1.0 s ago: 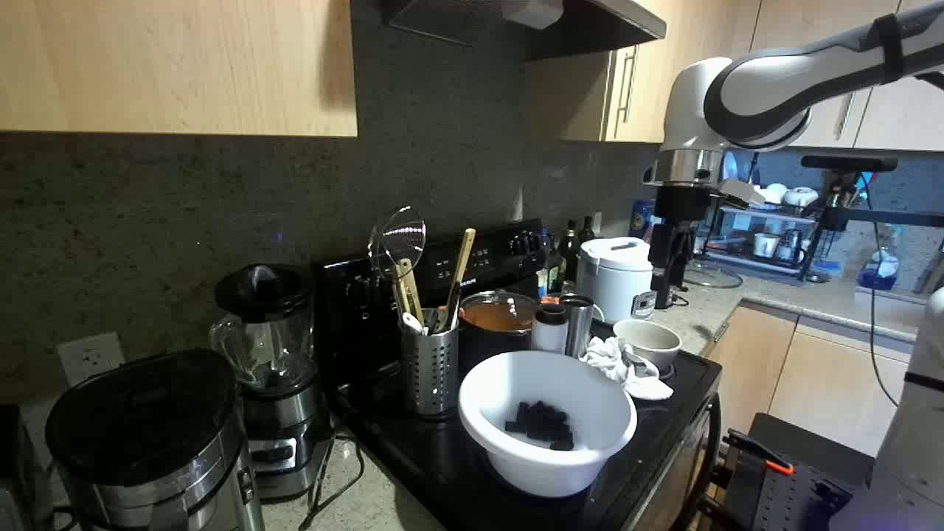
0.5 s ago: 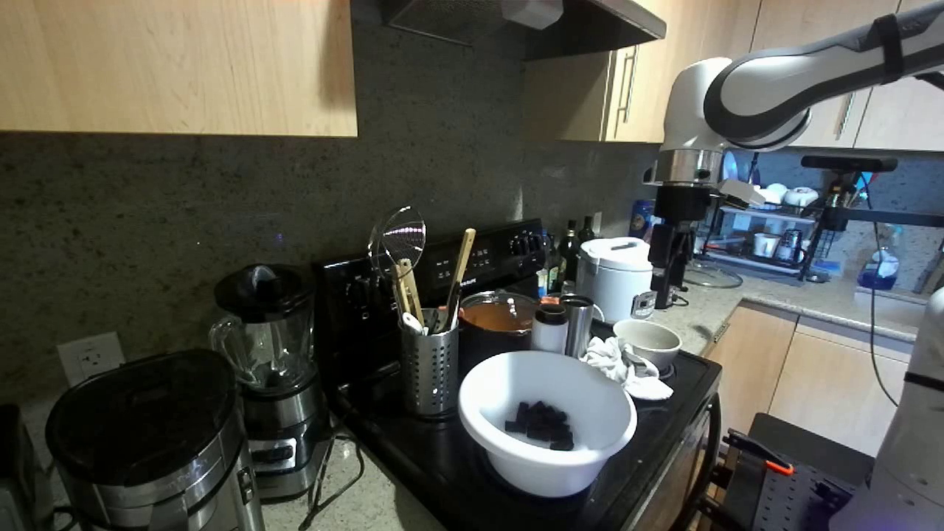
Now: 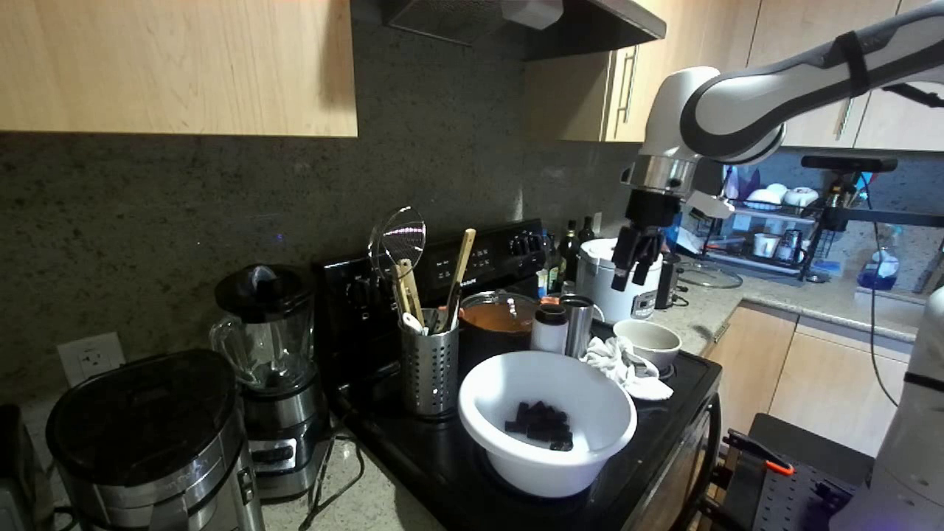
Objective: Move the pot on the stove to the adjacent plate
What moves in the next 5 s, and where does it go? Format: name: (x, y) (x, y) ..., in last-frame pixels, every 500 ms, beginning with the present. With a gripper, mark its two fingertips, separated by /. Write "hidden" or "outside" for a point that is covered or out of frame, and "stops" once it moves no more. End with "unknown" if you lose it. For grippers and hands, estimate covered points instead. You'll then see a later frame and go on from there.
black pot with glass lid and orange handles: (500, 332) (500, 332) (500, 332) (500, 332) (500, 332) (500, 332) (500, 332) (500, 331) (503, 324) (505, 317) (511, 309)
gripper: (636, 283)/(618, 289) (570, 288)/(547, 293) (528, 292)/(501, 298) (517, 282)/(490, 287) (522, 290)/(498, 295) (509, 296)/(501, 298) (506, 297)/(501, 298) (509, 297)/(505, 298) (506, 285)/(502, 286) (508, 277)/(504, 278) (515, 272)/(510, 273)

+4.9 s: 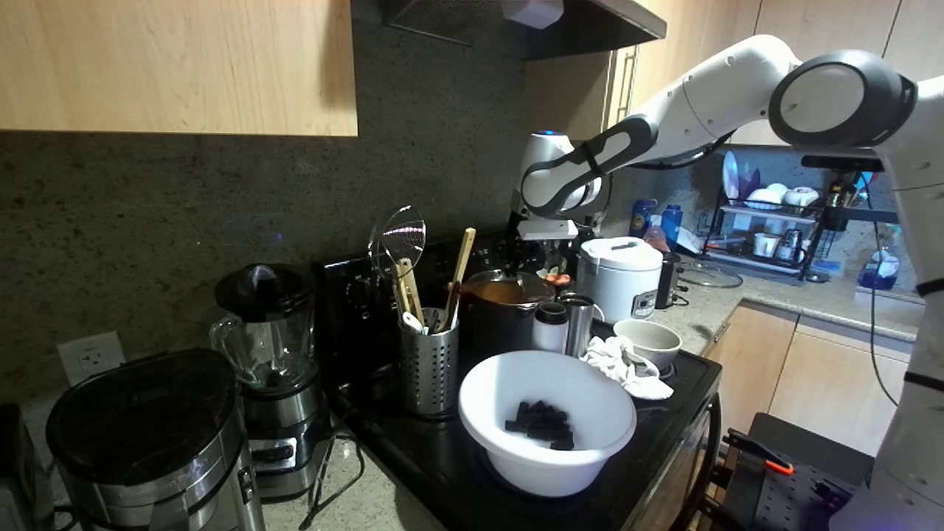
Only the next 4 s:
black pot with glass lid and orange handles: (507, 311) (521, 304) (534, 296) (542, 300) (550, 303) stops
gripper: (513, 274)/(509, 274) (523, 268)/(518, 269) (539, 262)/(535, 263) (555, 263)/(551, 264) (561, 273)/(556, 273) (561, 264)/(549, 265) (563, 237)/(535, 238) (559, 228)/(531, 228) (581, 224)/(553, 227)

